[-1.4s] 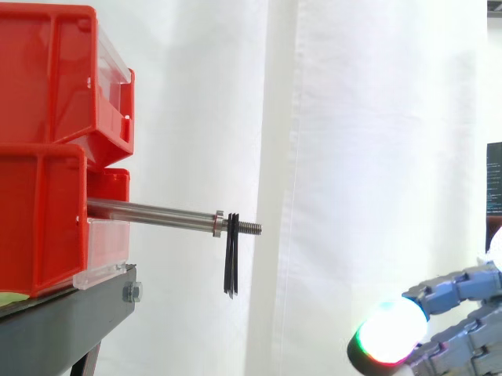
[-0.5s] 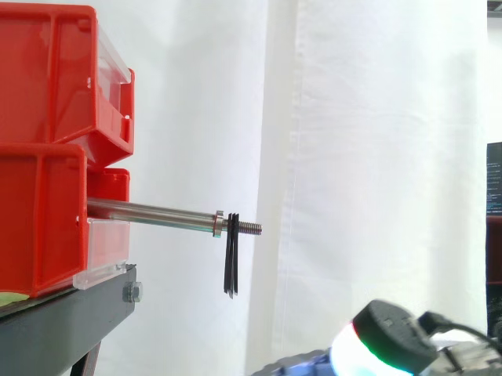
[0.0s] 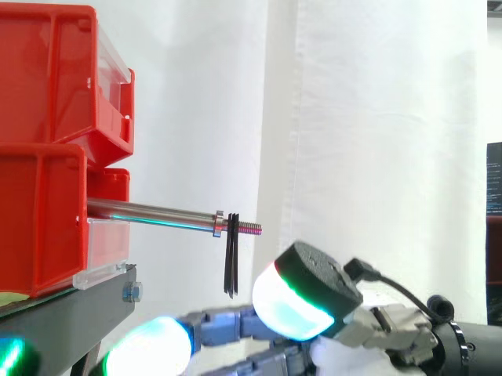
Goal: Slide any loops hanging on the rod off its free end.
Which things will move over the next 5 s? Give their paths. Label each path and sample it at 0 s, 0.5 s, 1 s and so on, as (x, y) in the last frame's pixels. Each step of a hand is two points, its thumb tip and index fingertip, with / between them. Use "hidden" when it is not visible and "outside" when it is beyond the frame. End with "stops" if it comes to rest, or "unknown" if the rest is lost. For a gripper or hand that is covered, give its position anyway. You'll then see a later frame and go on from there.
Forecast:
black rubber loop: (227, 253) (227, 253) (227, 253) (227, 253) (229, 253) (232, 253) (235, 253) (237, 254) (238, 255) (237, 253) (235, 253)
robot hand with glowing fingertips: (271, 308)/(155, 352) (277, 297)/(170, 336) (283, 287)/(186, 319) (284, 289)/(193, 319) (278, 290)/(199, 316) (270, 284)/(208, 303) (263, 278)/(218, 290) (264, 271)/(224, 285) (267, 266)/(227, 284) (268, 277)/(233, 290) (269, 277)/(232, 290)

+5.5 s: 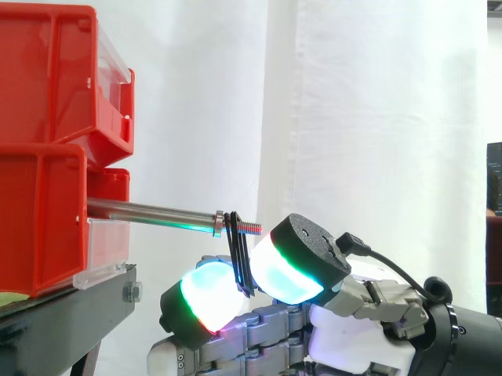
black rubber loop: (235, 253) (236, 252) (238, 255) (240, 259) (245, 262) (252, 271) (270, 270) (303, 253) (320, 231) (321, 218) (330, 224)
black rubber loop: (239, 255) (239, 255) (241, 255) (244, 259) (249, 262) (255, 270) (272, 268) (305, 251) (321, 230) (322, 217) (332, 222)
black rubber loop: (245, 254) (242, 253) (245, 255) (248, 258) (252, 261) (258, 268) (275, 267) (307, 249) (323, 228) (323, 215) (333, 220)
threaded steel rod: (174, 219) (174, 219) (174, 219) (175, 219) (176, 221) (176, 225) (176, 229) stops
robot hand with glowing fingertips: (265, 275)/(227, 290) (260, 266)/(224, 289) (256, 271)/(233, 291) (256, 278)/(236, 296) (261, 278)/(244, 297) (270, 283)/(254, 302) (292, 277)/(276, 297) (330, 254)/(314, 273) (345, 230)/(327, 248) (338, 217)/(315, 231) (342, 221)/(315, 232)

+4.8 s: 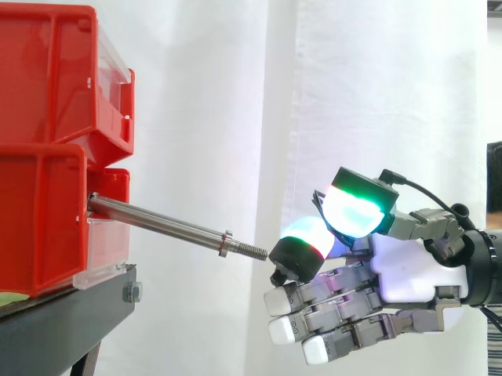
black rubber loop: (330, 224) (330, 224) (329, 225) (329, 225) (328, 231) (328, 237) (327, 245) (333, 255) (337, 260) (337, 263) (341, 278)
black rubber loop: (332, 222) (331, 222) (331, 223) (330, 223) (330, 229) (329, 235) (329, 243) (336, 254) (340, 259) (340, 262) (343, 277)
black rubber loop: (333, 220) (333, 221) (332, 221) (332, 222) (331, 227) (330, 232) (330, 240) (338, 252) (342, 256) (342, 258) (345, 273)
robot hand with glowing fingertips: (342, 221)/(315, 231) (341, 221)/(315, 232) (341, 221)/(314, 233) (340, 221)/(314, 234) (338, 222)/(316, 238) (336, 223)/(317, 242) (339, 234)/(320, 251) (350, 252)/(323, 262) (355, 257)/(323, 262) (354, 258)/(321, 262) (357, 271)/(326, 278)

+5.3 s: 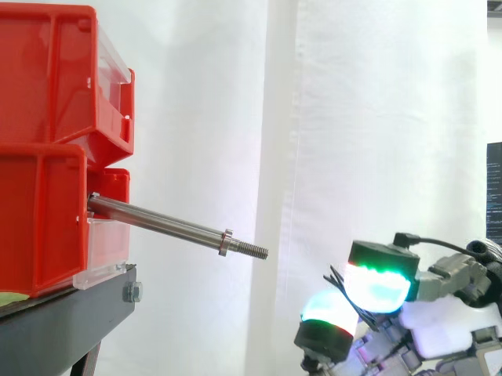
black rubber loop: (351, 302) (359, 282) (355, 267) (367, 253) (372, 249) (373, 248) (369, 244) (373, 248) (372, 245) (370, 243) (374, 255)
black rubber loop: (353, 301) (361, 281) (357, 266) (369, 252) (374, 248) (375, 246) (371, 242) (375, 245) (374, 244) (372, 242) (377, 253)
black rubber loop: (355, 298) (363, 278) (358, 264) (371, 250) (375, 245) (376, 244) (371, 240) (376, 243) (375, 241) (374, 240) (380, 250)
robot hand with glowing fingertips: (369, 296)/(336, 303) (375, 274)/(344, 284) (369, 257)/(341, 269) (382, 244)/(349, 255) (384, 239)/(353, 252) (383, 236)/(355, 251) (374, 229)/(354, 248) (380, 232)/(354, 248) (374, 228)/(355, 248) (368, 225)/(357, 248) (384, 231)/(356, 248)

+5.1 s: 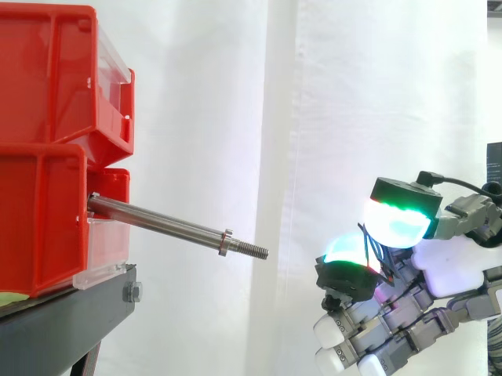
black rubber loop: (375, 258) (372, 244) (371, 243) (369, 247) (366, 257) (373, 251) (369, 260) (369, 255) (369, 251) (366, 252) (365, 248)
black rubber loop: (379, 255) (373, 242) (373, 242) (373, 247) (375, 258) (375, 250) (375, 260) (373, 255) (370, 251) (372, 255) (369, 250)
black rubber loop: (382, 253) (375, 240) (374, 239) (375, 243) (379, 250) (372, 240) (377, 252) (372, 249) (366, 245) (370, 244) (367, 241)
robot hand with glowing fingertips: (388, 233)/(356, 248) (364, 219)/(356, 247) (362, 219)/(356, 247) (372, 226)/(356, 248) (387, 233)/(355, 248) (361, 217)/(354, 248) (380, 232)/(352, 249) (369, 230)/(353, 249) (357, 228)/(353, 250) (375, 227)/(352, 245) (364, 225)/(353, 247)

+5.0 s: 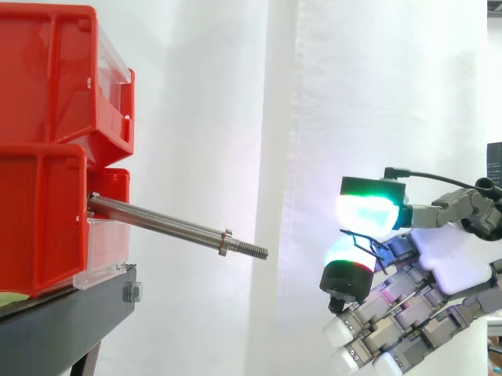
black rubber loop: (365, 248) (365, 249) (366, 251) (360, 236) (360, 226) (379, 227) (403, 223) (420, 212) (431, 206) (433, 218) (431, 219)
black rubber loop: (369, 250) (371, 253) (373, 256) (367, 247) (368, 239) (388, 240) (413, 236) (431, 226) (442, 219) (442, 228) (442, 230)
black rubber loop: (367, 241) (369, 243) (371, 245) (364, 235) (364, 226) (383, 225) (406, 219) (422, 207) (431, 201) (435, 214) (435, 215)
robot hand with glowing fingertips: (364, 225)/(353, 247) (369, 228)/(353, 246) (375, 230)/(352, 246) (360, 220)/(349, 239) (364, 213)/(349, 232) (390, 213)/(367, 230) (410, 204)/(389, 224) (418, 188)/(406, 213) (413, 176)/(415, 206) (430, 195)/(416, 216) (440, 201)/(417, 219)

